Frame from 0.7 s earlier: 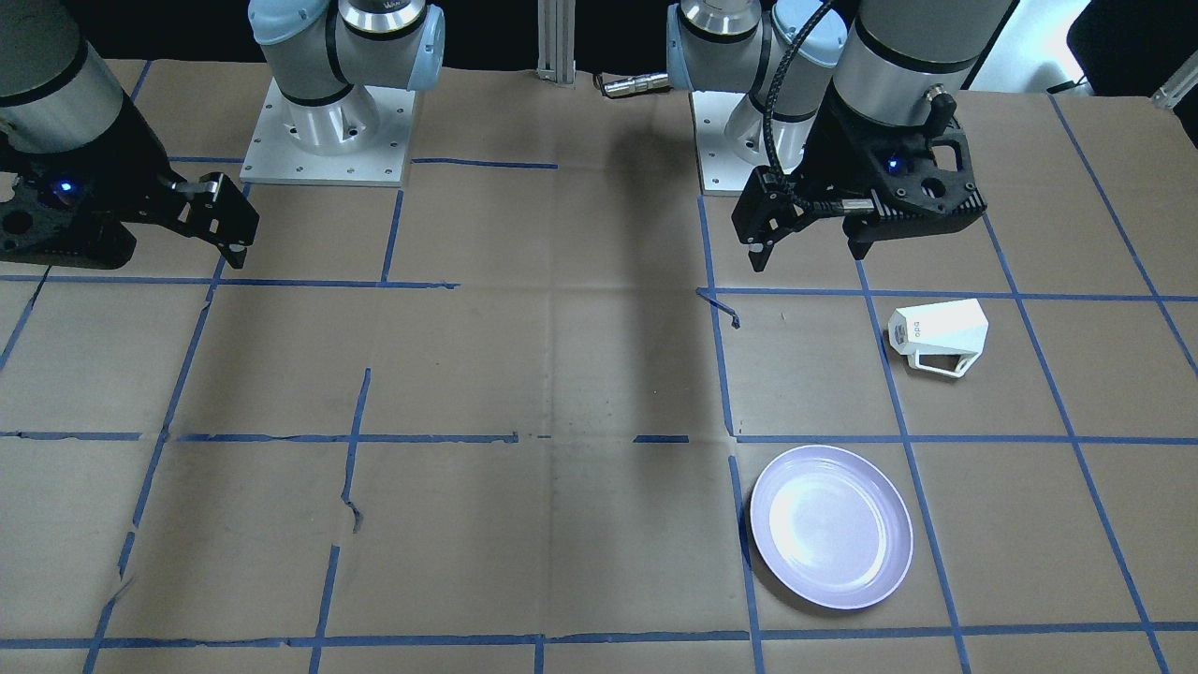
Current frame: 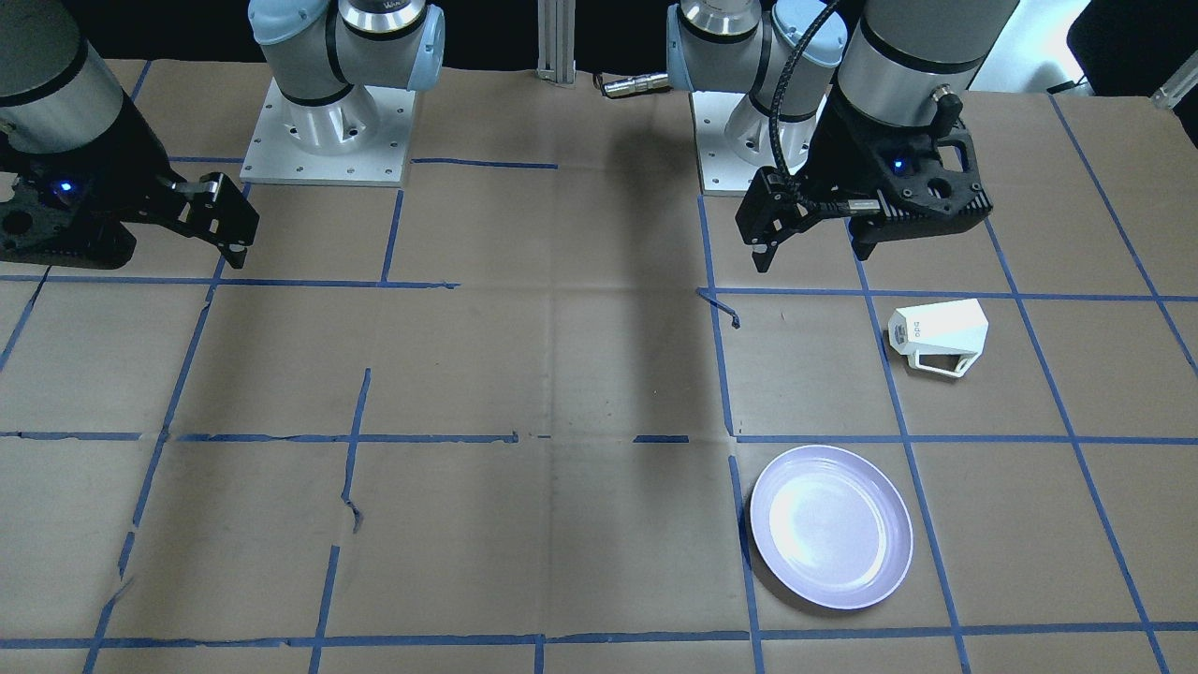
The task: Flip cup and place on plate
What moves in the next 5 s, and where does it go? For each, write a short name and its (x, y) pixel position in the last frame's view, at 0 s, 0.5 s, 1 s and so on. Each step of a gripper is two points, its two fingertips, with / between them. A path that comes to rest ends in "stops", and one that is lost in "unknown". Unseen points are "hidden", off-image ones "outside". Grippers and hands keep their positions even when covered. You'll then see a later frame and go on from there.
robot's left gripper: (852, 255)/(761, 265) (960, 248)/(868, 252) (1154, 225)/(1069, 216) (1131, 242)/(1069, 220) (1083, 279)/(1051, 248) (1032, 315)/(1025, 277) (998, 325)/(1006, 288) (973, 329)/(993, 293) (970, 324)/(980, 306) (977, 314)/(978, 313) (1015, 290)/(1016, 289)

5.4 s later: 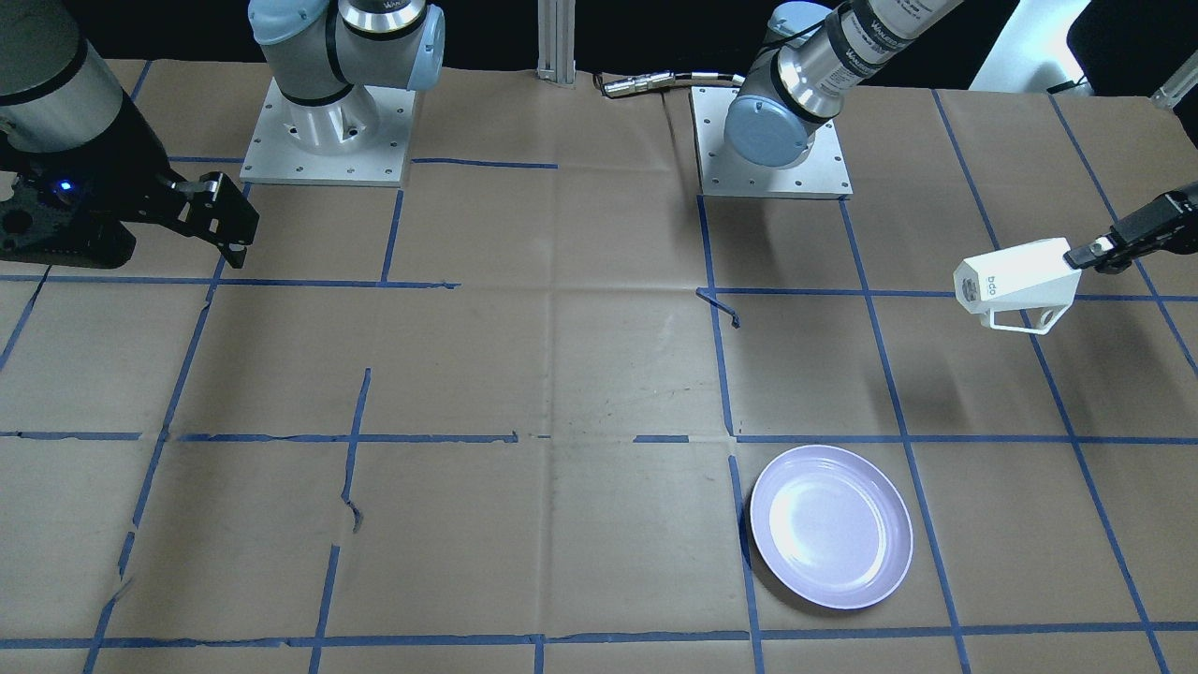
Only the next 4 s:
white angular cup with handle: (1016, 281) (984, 332) (952, 382) (913, 452) (880, 506) (858, 514) (842, 520) stops
robot's left gripper: (1069, 260)/(1071, 259) (1048, 276)/(1048, 275) (963, 358)/(961, 358) (898, 428)/(895, 428) (857, 487)/(855, 486) (828, 508)/(826, 508) (826, 512)/(822, 511) (846, 513)/(812, 507) (892, 445)/(805, 436)

